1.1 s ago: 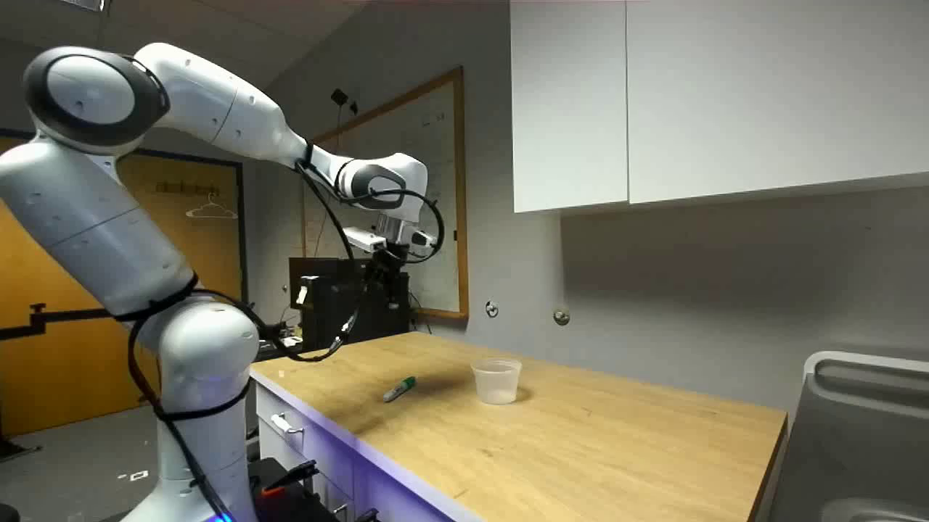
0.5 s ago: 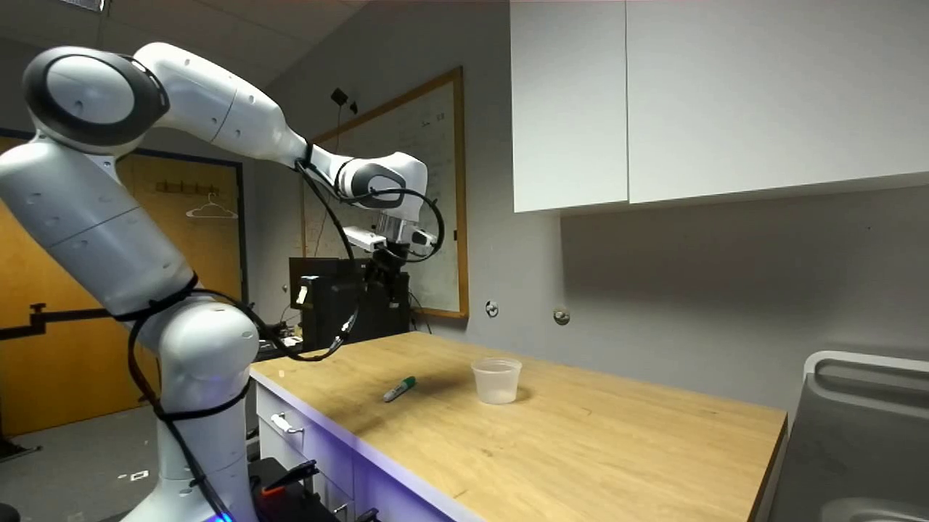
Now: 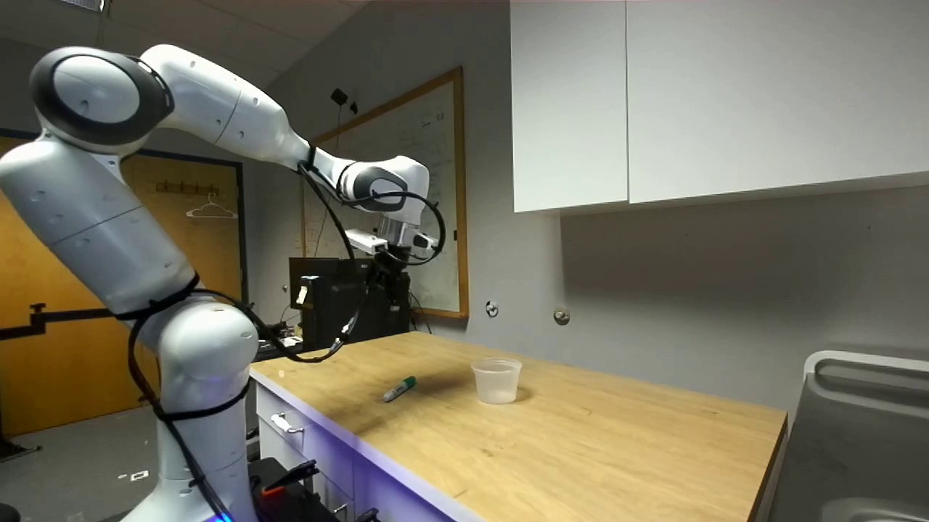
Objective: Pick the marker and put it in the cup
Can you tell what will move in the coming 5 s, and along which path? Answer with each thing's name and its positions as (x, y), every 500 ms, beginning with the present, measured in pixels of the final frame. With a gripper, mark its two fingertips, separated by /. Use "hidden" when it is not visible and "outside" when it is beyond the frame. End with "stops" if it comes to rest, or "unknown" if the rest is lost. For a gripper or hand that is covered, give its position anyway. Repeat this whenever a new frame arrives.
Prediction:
marker with green cap: (399, 389) (399, 389) (399, 389) (399, 389) (399, 389) (400, 388) (404, 379) (419, 352) (451, 336) (483, 321) (501, 323)
gripper: (389, 319)/(370, 306) (398, 336)/(377, 323) (401, 361)/(375, 349) (404, 382)/(376, 372) (407, 392)/(380, 382) (403, 393)/(392, 390) (406, 387)/(401, 386) (415, 350)/(411, 349) (439, 318)/(437, 317) (481, 313)/(481, 312) (508, 331)/(509, 329)

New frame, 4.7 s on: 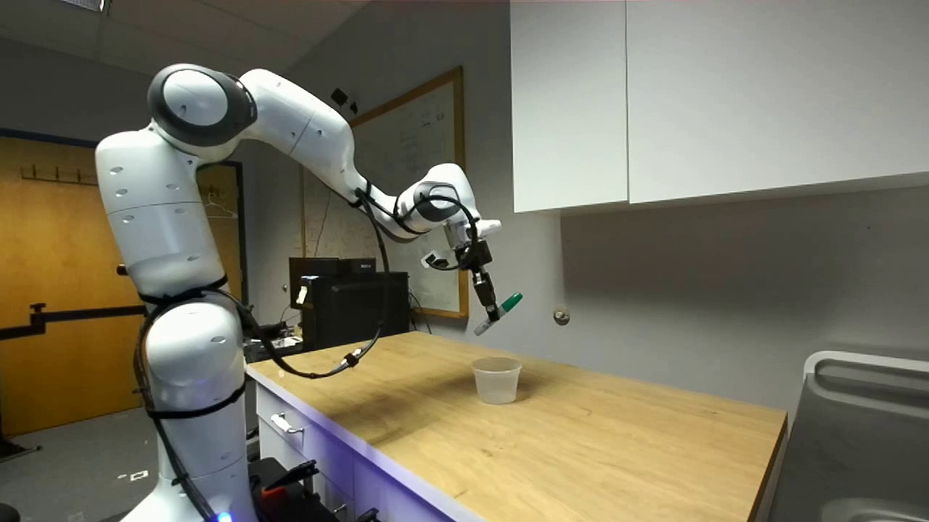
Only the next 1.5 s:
marker with green cap: (498, 313) (503, 332) (507, 351) (503, 371)
gripper: (497, 319)/(498, 318) (511, 340)/(513, 339) (505, 354)/(507, 352) (498, 353)/(505, 350)

